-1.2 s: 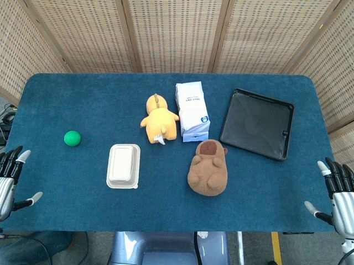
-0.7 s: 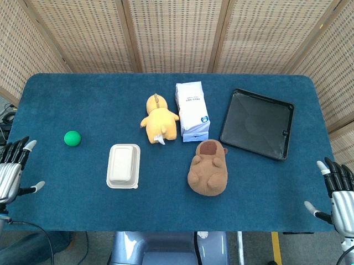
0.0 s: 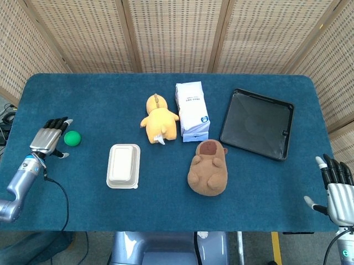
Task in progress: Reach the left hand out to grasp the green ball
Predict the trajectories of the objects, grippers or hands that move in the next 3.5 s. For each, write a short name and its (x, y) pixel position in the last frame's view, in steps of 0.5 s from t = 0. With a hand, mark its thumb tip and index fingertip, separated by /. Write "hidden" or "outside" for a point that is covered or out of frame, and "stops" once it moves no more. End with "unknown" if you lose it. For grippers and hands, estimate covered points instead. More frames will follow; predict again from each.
green ball: (72, 138) (73, 139) (74, 135) (104, 126) (117, 129) (121, 129) (123, 129) (126, 129)
left robot hand: (68, 155)/(72, 120) (75, 149)/(79, 120) (76, 145)/(77, 126) (104, 135)/(109, 117) (117, 138)/(122, 120) (119, 140)/(126, 118) (119, 142)/(129, 114) (104, 130)/(111, 96)
right robot hand: (305, 197)/(317, 157) (306, 196)/(318, 157) (306, 195)/(319, 156) (310, 193)/(323, 154) stops

